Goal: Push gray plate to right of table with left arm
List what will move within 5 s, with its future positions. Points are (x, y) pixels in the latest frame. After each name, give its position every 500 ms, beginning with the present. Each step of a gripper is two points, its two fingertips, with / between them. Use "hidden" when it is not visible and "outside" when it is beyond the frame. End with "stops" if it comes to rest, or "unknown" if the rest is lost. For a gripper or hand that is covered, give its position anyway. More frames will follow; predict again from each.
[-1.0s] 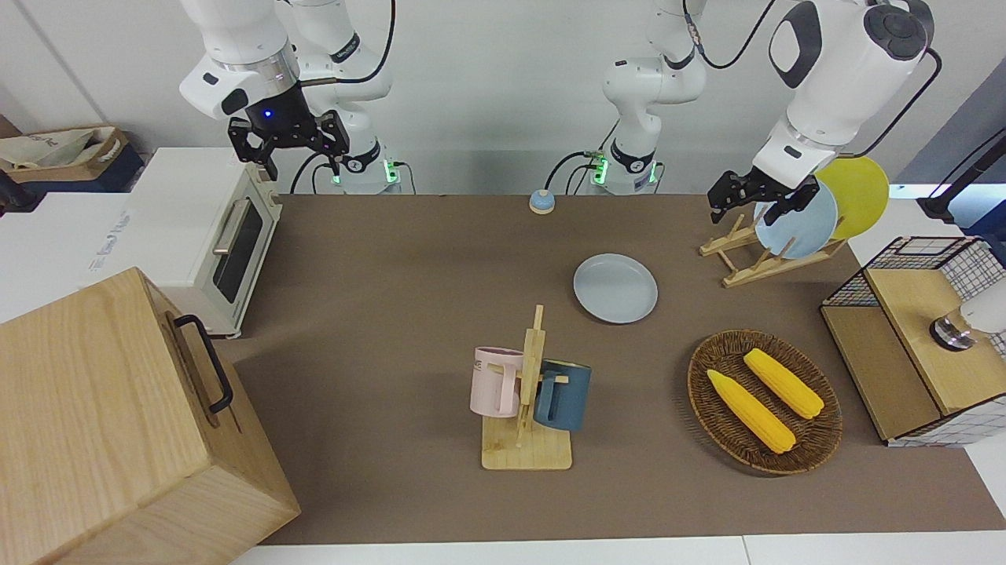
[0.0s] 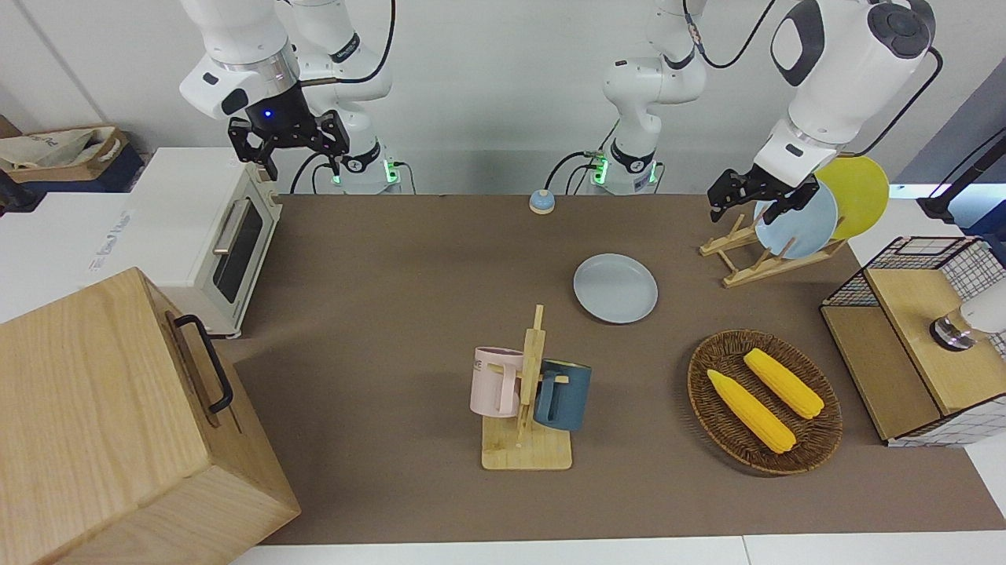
gray plate: (615, 289) (615, 289) (615, 289) (615, 289) (615, 289) (615, 289) (615, 289) (603, 288) (588, 286) (544, 288) (499, 291)
right gripper: (714, 221)/(767, 223) (708, 211)/(759, 214) (687, 221)/(736, 223) (669, 242)/(714, 242) (650, 262)/(691, 261) (640, 278)/(678, 278) (644, 284)/(664, 284) (636, 284)/(647, 285) (623, 283)/(628, 284) (579, 284)/(583, 284) (535, 285)/(540, 285)

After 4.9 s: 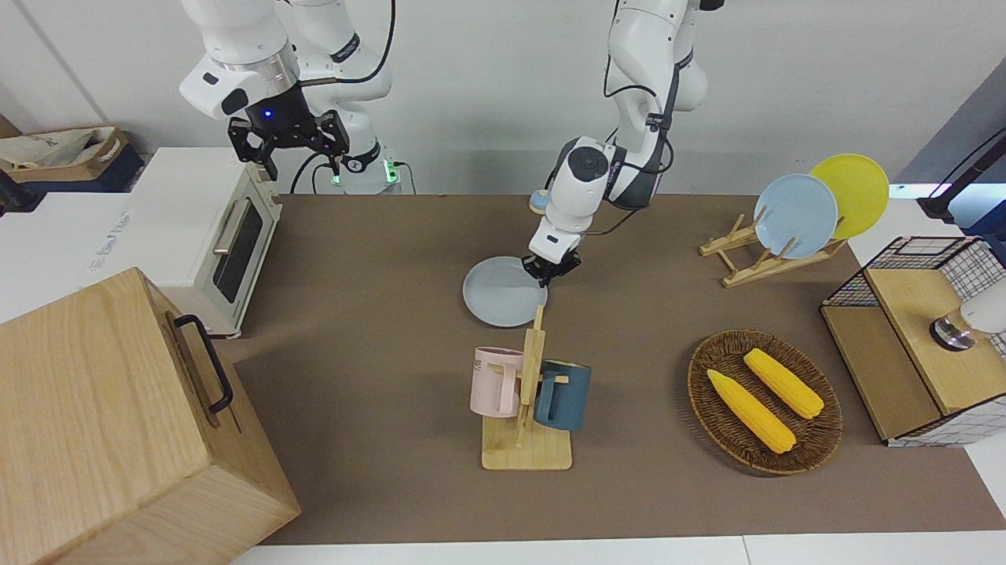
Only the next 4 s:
gray plate: (505, 292) (460, 286) (444, 285) (430, 284) stops
right gripper: (541, 286)/(545, 286) (497, 280)/(501, 280) (480, 279)/(489, 278) (466, 278)/(479, 277) (473, 272)/(499, 269) (500, 261)/(544, 257) (575, 242)/(621, 239) (650, 229)/(699, 230) (709, 217)/(759, 218)

